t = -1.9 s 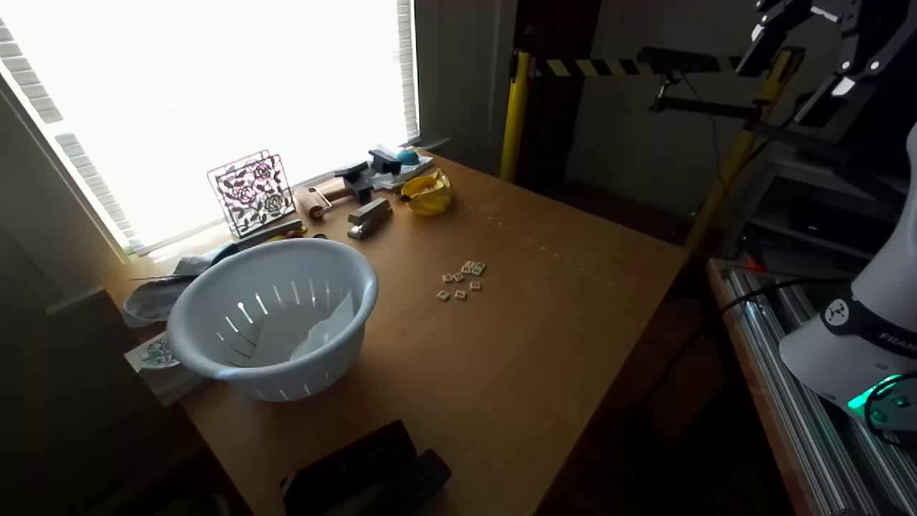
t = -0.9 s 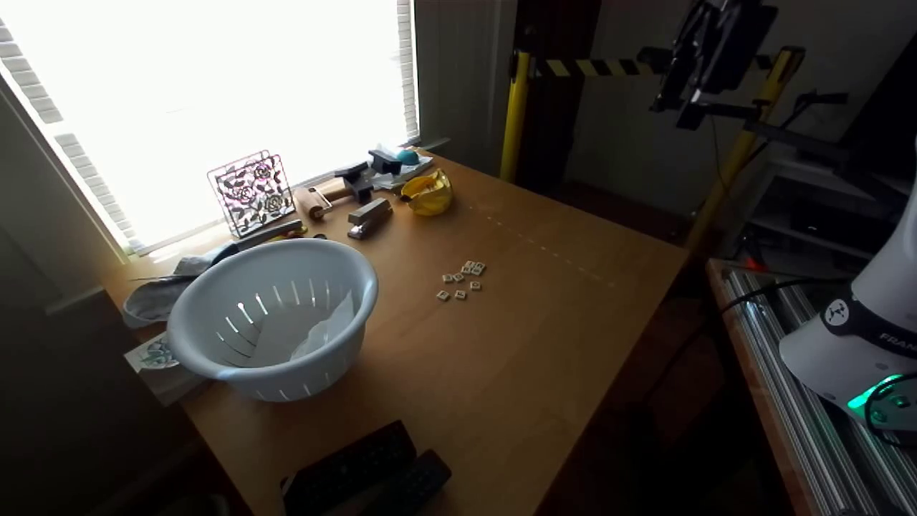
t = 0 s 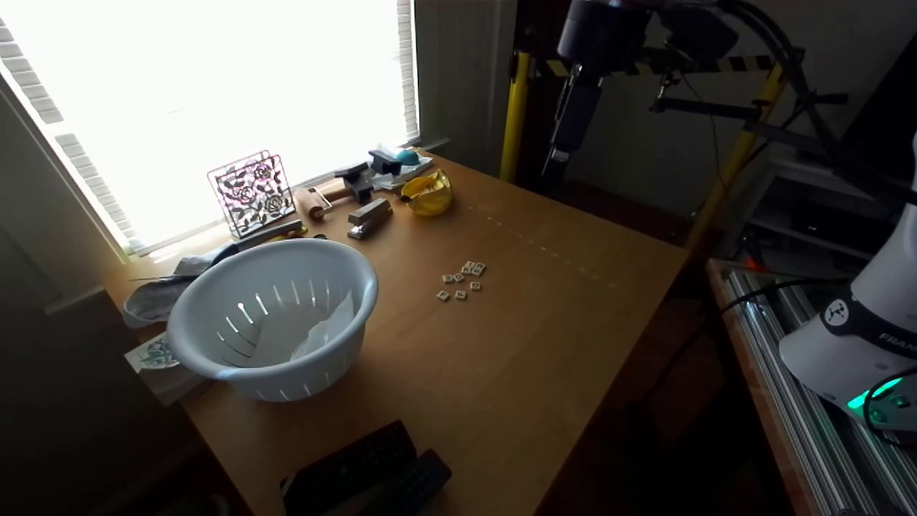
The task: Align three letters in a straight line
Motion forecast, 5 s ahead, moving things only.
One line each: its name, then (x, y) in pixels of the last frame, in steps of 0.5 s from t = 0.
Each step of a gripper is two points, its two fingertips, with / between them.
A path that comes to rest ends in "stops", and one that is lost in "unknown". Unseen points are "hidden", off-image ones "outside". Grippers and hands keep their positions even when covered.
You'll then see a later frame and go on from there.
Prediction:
gripper: (554, 148)/(549, 172) (548, 165)/(540, 190) (514, 214)/(498, 237) (488, 241)/(468, 265) (478, 256)/(458, 280) (466, 271)/(454, 287) (460, 289)/(458, 292) (460, 293)/(460, 293) stops

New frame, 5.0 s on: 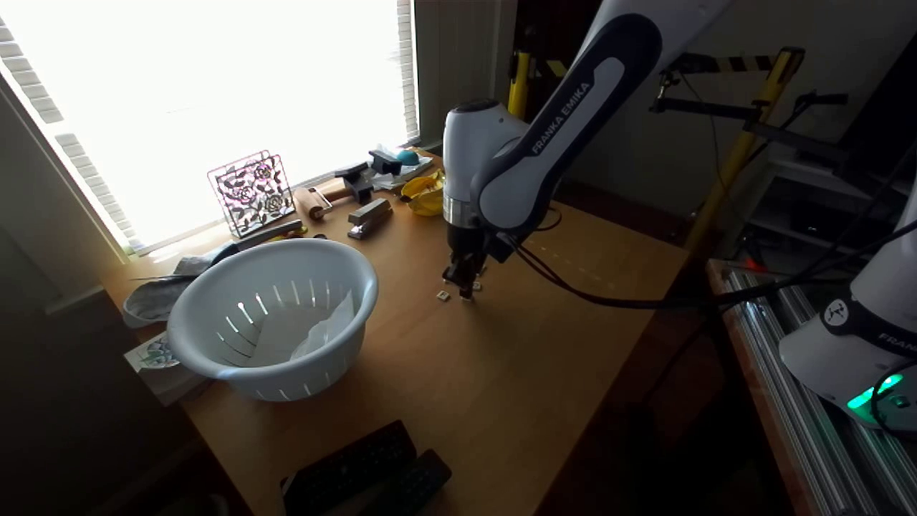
gripper: (466, 295)/(466, 295) (469, 298)/(469, 298) (475, 301)/(474, 301) (472, 287)/(472, 287) (470, 272)/(470, 273) (476, 280)/(476, 281) (470, 280)/(470, 280) (470, 281)/(470, 282) (471, 280)/(471, 281) (476, 283)/(476, 283) (480, 287)/(480, 287)

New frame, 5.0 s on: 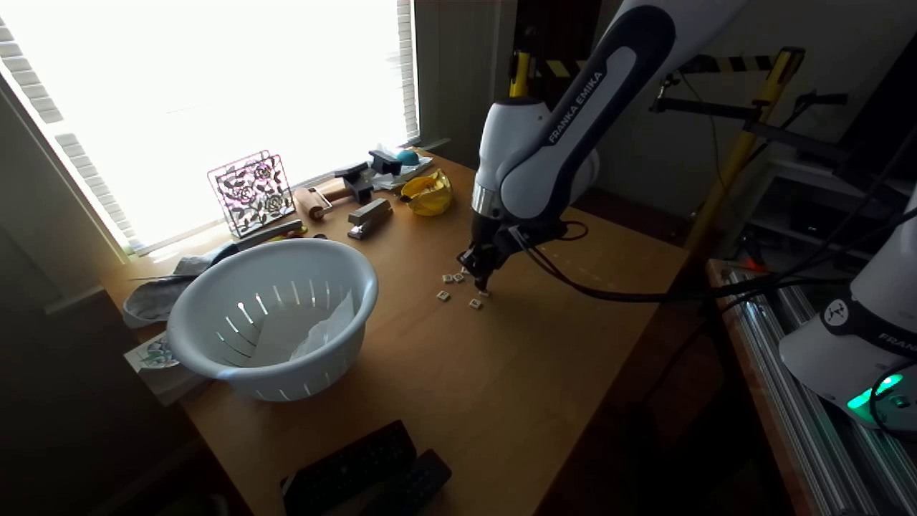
gripper: (480, 287)/(480, 287) (480, 288)/(480, 288) (480, 291)/(479, 291) (480, 291)/(479, 291) (480, 291)/(479, 291) (479, 291)/(479, 291) (479, 291)/(478, 291) (477, 287)/(476, 287) (470, 273)/(470, 273) (463, 263)/(463, 263) (459, 268)/(459, 268)

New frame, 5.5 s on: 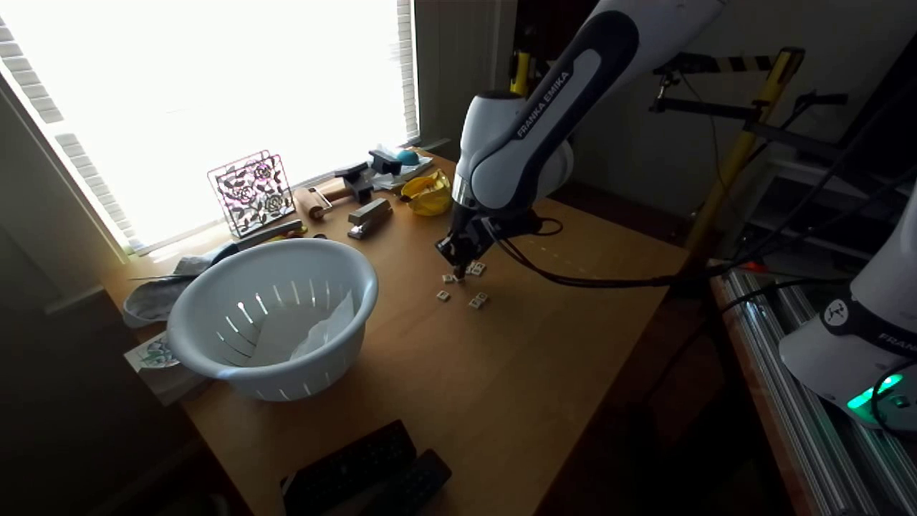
cream letter tile: (457, 277) (457, 277) (458, 280) (465, 286) (475, 290) (482, 291) stops
gripper: (459, 276)/(459, 276) (456, 276)/(456, 276) (457, 277)/(457, 277) (462, 284)/(462, 284) (474, 287)/(473, 288) (480, 288)/(480, 288) (483, 286)/(483, 286) stops

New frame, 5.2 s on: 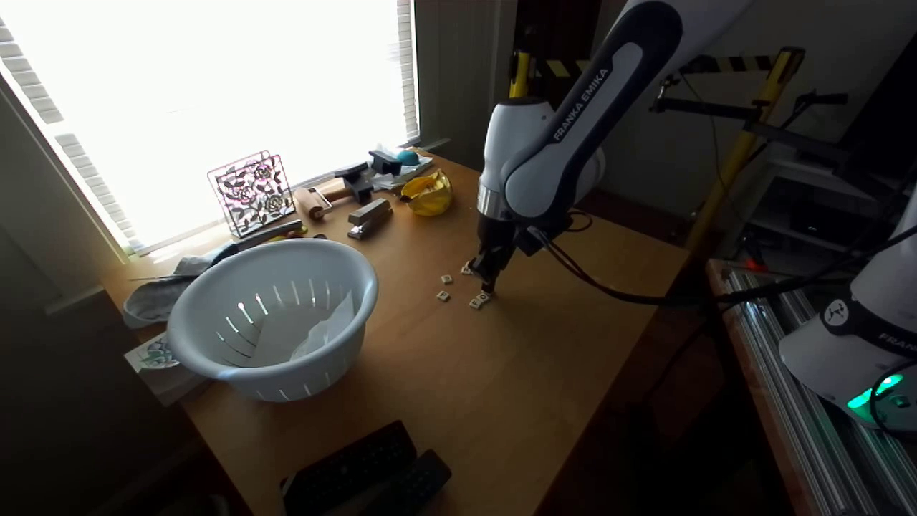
gripper: (487, 290)/(487, 290) (487, 291)/(486, 291) (486, 292)/(486, 292) (486, 292)/(486, 292) (486, 292)/(486, 292) (486, 292)/(486, 292) (485, 290)/(485, 290) (486, 279)/(479, 284) (495, 266)/(475, 281) (501, 257)/(475, 275) (506, 251)/(480, 268)

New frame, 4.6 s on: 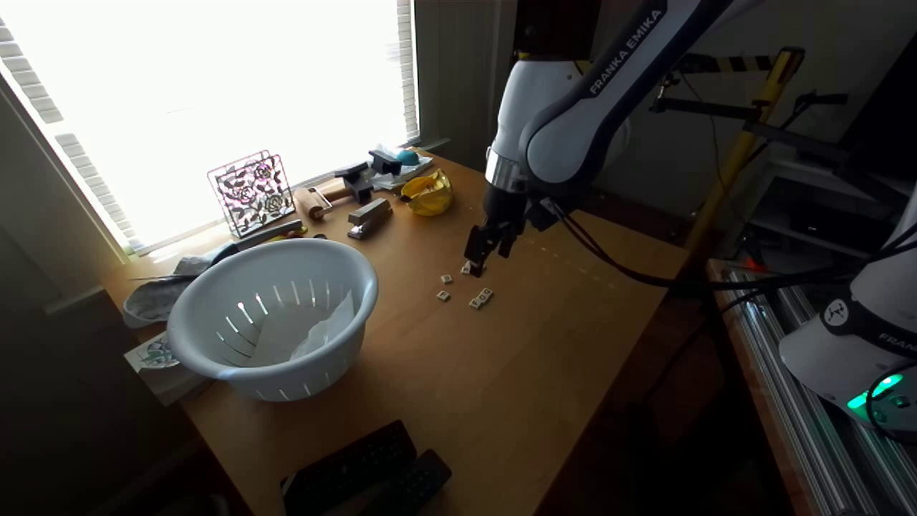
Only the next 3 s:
gripper: (502, 256)/(476, 274) (508, 250)/(481, 266) (516, 244)/(489, 260) (522, 231)/(497, 251) (529, 221)/(505, 241) (537, 216)/(513, 236) (537, 216)/(513, 236)

